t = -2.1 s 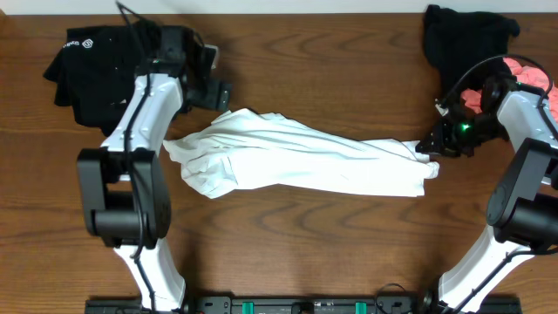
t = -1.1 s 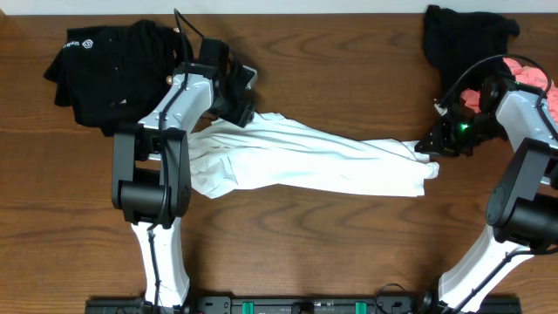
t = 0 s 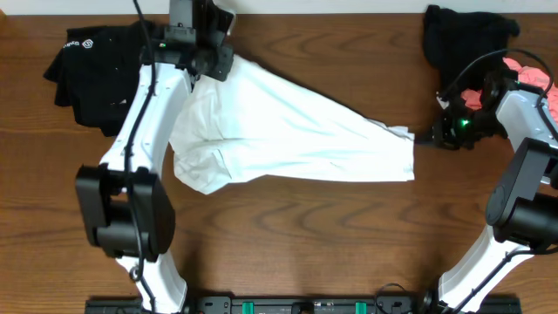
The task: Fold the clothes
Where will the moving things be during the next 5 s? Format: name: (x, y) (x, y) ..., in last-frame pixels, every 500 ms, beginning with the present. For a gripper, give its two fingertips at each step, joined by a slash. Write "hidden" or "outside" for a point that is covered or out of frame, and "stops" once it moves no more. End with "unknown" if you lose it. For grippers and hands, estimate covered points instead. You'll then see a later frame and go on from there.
white T-shirt with green print: (271, 134) (269, 133) (269, 133) (269, 133) (269, 133) (280, 125) (294, 115) (294, 124) (298, 138) (298, 142) (296, 142)
robot's left gripper: (220, 54)/(221, 54) (219, 60)/(220, 60) (219, 60)/(220, 60) (219, 60)/(219, 60) (219, 60)/(220, 60) (219, 61)/(220, 61) (219, 59)/(220, 60) (211, 88)/(212, 88) (211, 129)/(212, 129) (210, 150)/(217, 151) (205, 147)/(221, 150)
robot's right gripper: (419, 139)/(421, 140) (410, 101)/(415, 101) (397, 136)/(414, 137) (397, 139)/(415, 139) (390, 136)/(401, 136) (393, 131)/(393, 131) (423, 76)/(423, 76) (431, 95)/(431, 95) (426, 107)/(426, 107) (417, 124)/(422, 124) (420, 127)/(437, 130)

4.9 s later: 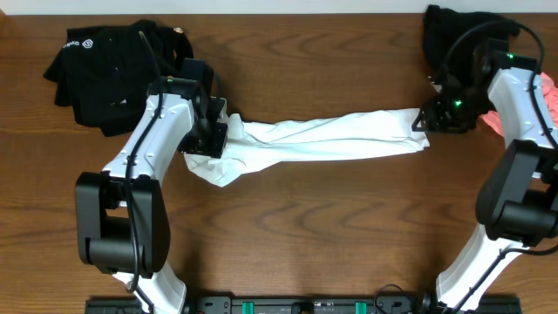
white T-shirt with green print: (296, 142) (293, 142) (288, 142) (281, 142) (285, 144) stops
robot's left gripper: (205, 149)/(222, 152) (191, 117)/(222, 119) (159, 112)/(191, 104) (155, 113)/(188, 103) (155, 114)/(188, 104) (155, 114)/(188, 104) (155, 114)/(188, 104) (155, 114)/(189, 104) (159, 114)/(192, 104) (201, 137)/(228, 130) (215, 143)/(239, 139)
robot's right gripper: (415, 128)/(431, 129) (423, 123)/(442, 127) (414, 140)/(432, 143) (394, 135)/(409, 136) (402, 147)/(402, 147) (436, 141)/(436, 141) (392, 120)/(392, 120) (319, 140)/(343, 129) (320, 142)/(344, 132) (334, 116)/(360, 107) (339, 116)/(365, 108)

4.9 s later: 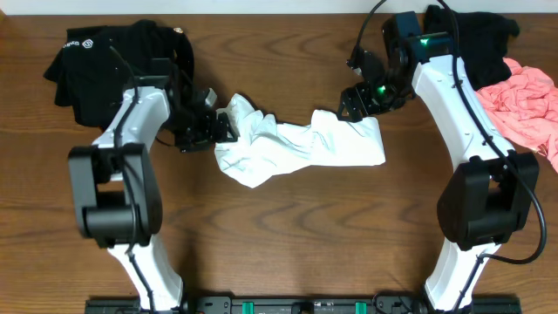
white T-shirt with green print: (289, 144) (290, 143) (292, 143) (293, 143) (289, 142) (276, 140) (259, 142) (278, 140) (292, 139) stops
robot's left gripper: (212, 142)/(236, 138) (232, 135)/(250, 132) (234, 136)/(248, 133) (239, 131)/(252, 130) (262, 135)/(263, 135) (219, 136)/(220, 136) (206, 134)/(207, 134) (248, 129)/(249, 129) (270, 119)/(271, 119) (251, 118)/(252, 118) (268, 116)/(269, 116)
robot's right gripper: (339, 116)/(365, 108) (339, 116)/(365, 108) (339, 116)/(365, 108) (339, 116)/(365, 108) (339, 116)/(365, 108) (341, 117)/(367, 109) (343, 117)/(369, 109) (344, 119)/(369, 111) (349, 134)/(362, 131) (351, 146)/(351, 146) (347, 147)/(347, 147)

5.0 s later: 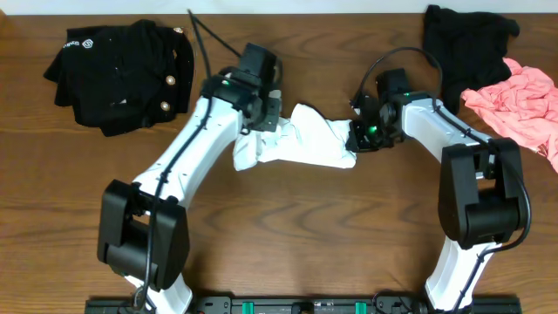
white T-shirt with green print: (295, 139) (309, 137) (317, 136) (320, 136) (321, 137) (320, 139) (318, 140) (316, 140) (321, 143) (326, 147) (332, 151)
robot's left gripper: (268, 116)/(269, 116) (312, 124)/(313, 124) (329, 129)/(330, 129) (331, 129)/(332, 130) (331, 129)/(332, 130) (331, 120)/(362, 137) (264, 73)/(305, 83) (173, 76)/(217, 70) stops
robot's right gripper: (347, 147)/(347, 147) (346, 148)/(346, 148) (346, 149)/(346, 149) (349, 148)/(349, 148) (385, 94)/(385, 94) (389, 94)/(389, 94) (371, 117)/(371, 117) (313, 137)/(332, 131) (315, 142)/(315, 142) (334, 164)/(334, 164) (371, 168)/(371, 168)

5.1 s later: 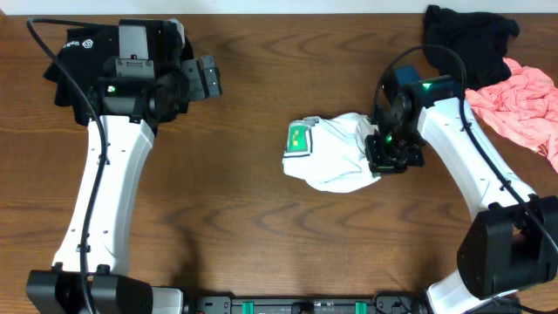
white T-shirt with green print: (333, 152) (336, 158) (337, 160) (337, 160) (337, 159) (337, 159) (337, 159) (337, 159) (341, 160) (350, 162) (355, 156)
robot's left gripper: (175, 79)/(218, 74) (175, 80)/(218, 74) (182, 84)/(225, 80) (204, 95)/(246, 96) (216, 113)/(255, 115) (259, 134)/(288, 138) (273, 139)/(299, 142) (277, 135)/(303, 141) (282, 138)/(307, 145) (308, 140)/(331, 144) (332, 143)/(333, 143)
robot's right gripper: (375, 174)/(375, 174) (376, 168)/(399, 170) (333, 130)/(350, 128) (327, 133)/(345, 129) (321, 112)/(349, 106) (348, 111)/(381, 109) (355, 140)/(385, 148) (348, 136)/(376, 146) (372, 89)/(402, 94) (388, 79)/(423, 82) (388, 80)/(424, 83)

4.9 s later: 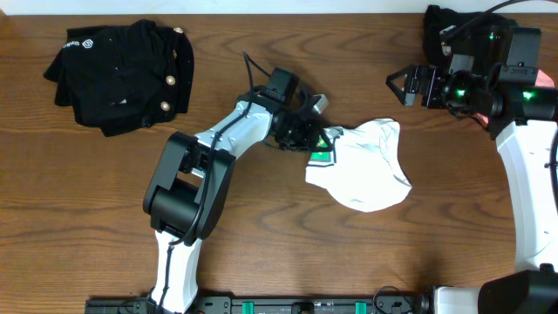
white T-shirt with green print: (361, 165) (332, 119) (261, 50) (187, 15) (131, 12) (118, 38) (116, 46) stops
robot's left gripper: (330, 146)/(333, 147) (317, 112)/(318, 112) (231, 17)/(231, 17) (137, 5)/(137, 4) (92, 12)/(92, 12) (83, 51)/(83, 50) (98, 82)/(96, 69) (90, 101)/(88, 80) (49, 108)/(60, 76) (106, 70)/(141, 57) (131, 77)/(174, 69)
robot's right gripper: (388, 80)/(424, 82) (388, 81)/(424, 84) (388, 83)/(424, 86) (388, 85)/(423, 88) (388, 81)/(423, 84) (388, 78)/(423, 81) (388, 76)/(423, 79) (385, 72)/(421, 74) (383, 71)/(420, 70) (400, 76)/(446, 59) (403, 106)/(450, 89)

